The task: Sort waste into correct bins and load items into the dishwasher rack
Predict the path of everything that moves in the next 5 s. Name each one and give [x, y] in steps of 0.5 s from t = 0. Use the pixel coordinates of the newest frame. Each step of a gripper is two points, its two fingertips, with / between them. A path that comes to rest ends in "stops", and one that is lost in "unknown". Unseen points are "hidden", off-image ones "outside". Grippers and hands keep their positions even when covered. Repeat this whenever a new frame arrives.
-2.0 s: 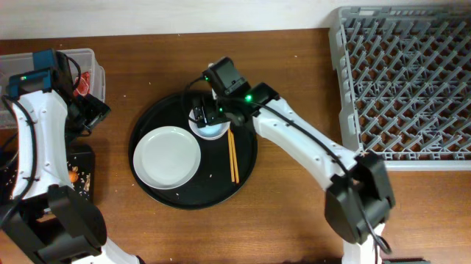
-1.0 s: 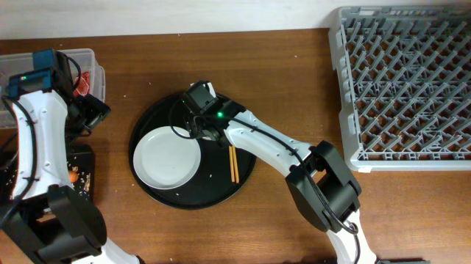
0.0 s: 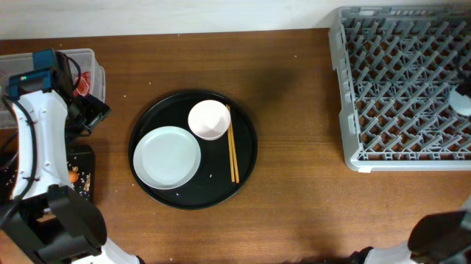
light blue cup: [461, 101] hidden [470, 218] hidden hidden [470, 217] [470, 216] hidden hidden hidden [445, 132]
robot's right gripper: [465, 83]/outside [446, 109]/outside outside outside outside outside outside outside outside outside [436, 104]/[432, 126]

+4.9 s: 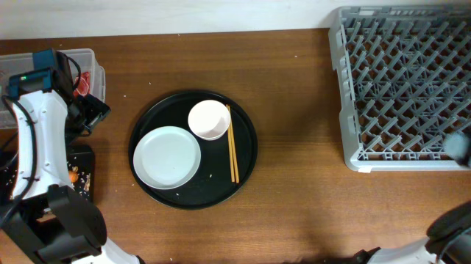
light blue cup: [457, 146] [403, 84] [415, 98] [410, 103] [410, 108] stops
pale pink bowl: [209, 120] [209, 120] [209, 120] [209, 120] [209, 120] [209, 120] [209, 120] [205, 121] [235, 81] [425, 43] hidden
robot's right gripper: [464, 134]/[457, 155] [401, 71]/[393, 92] [416, 86]/[406, 107] [416, 78]/[403, 111] [412, 31]/[434, 64] [205, 103]/[239, 101] [213, 127]/[231, 130] [222, 130]/[224, 131] [257, 88]/[257, 88] [452, 55]/[452, 55] outside

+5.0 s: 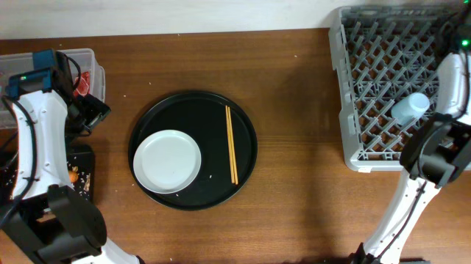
pale pink bowl: hidden [448, 36] [429, 59] [425, 64] stops
pale grey plate: [167, 161] [167, 161] [167, 161] [167, 161] [167, 161] [166, 162] [259, 47] [383, 23] [378, 18] [376, 21] [375, 24]
robot's right gripper: outside [449, 40]/[450, 40] [376, 41]/[413, 50] [231, 91]/[266, 90] [181, 155]/[206, 149] [199, 162]/[201, 161] [301, 48]/[301, 48] [421, 22]/[421, 22] [335, 29]/[371, 26] [397, 15]/[397, 15] [413, 38]/[413, 38]

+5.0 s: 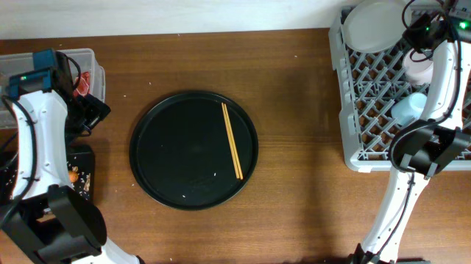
pale grey plate: [375, 24] [371, 22] [371, 22] [365, 25] [361, 30] stops
wooden chopstick: [230, 141] [230, 141] [230, 141] [230, 141] [230, 141] [230, 141] [230, 141] [230, 141] [219, 143] [213, 144] [213, 144]
robot's right gripper: [413, 38]/[413, 38] [392, 24]/[392, 24] [406, 31]/[406, 31] [385, 20]/[385, 20] [328, 2]/[364, 15] [216, 125]/[234, 122] [215, 151]/[231, 148] [214, 150]/[232, 147] [222, 154]/[229, 152] [218, 149]/[227, 148] [205, 152]/[216, 150]

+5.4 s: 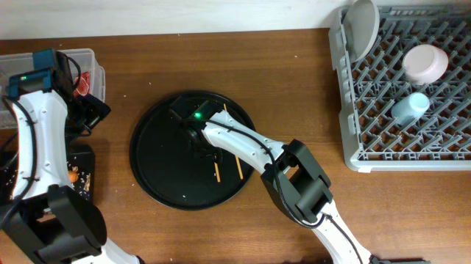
wooden chopstick: [213, 144] [233, 138] [321, 108] [371, 92] [364, 95] [363, 103] stops
wooden chopstick: [233, 142] [235, 141] [235, 141] [235, 141] [235, 141] [235, 141] [235, 141] [274, 133] [337, 117] [361, 111] [361, 111]
robot's right gripper: [210, 152]/[221, 149] [234, 138]/[234, 138] [373, 95]/[373, 95] [363, 106]/[363, 106] [346, 106]/[367, 108] [226, 117]/[247, 113] [231, 140]/[236, 139] [285, 85]/[285, 85] [369, 90]/[370, 90] [360, 108]/[371, 109] [320, 128]/[365, 132]

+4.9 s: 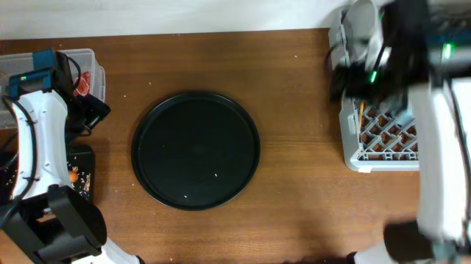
robot's left gripper: [74, 149]/[101, 120] [74, 149]/[101, 120] [74, 149]/[101, 120] [74, 149]/[101, 120] [74, 149]/[101, 120] [74, 149]/[101, 120] [103, 154]/[132, 129] [116, 184]/[150, 170] [114, 174]/[154, 170] [110, 170]/[151, 166] [110, 170]/[151, 166]
robot's right gripper: [332, 93]/[371, 99] [303, 179]/[346, 180] [277, 151]/[311, 137] [311, 165]/[347, 151] [327, 161]/[365, 156] stops

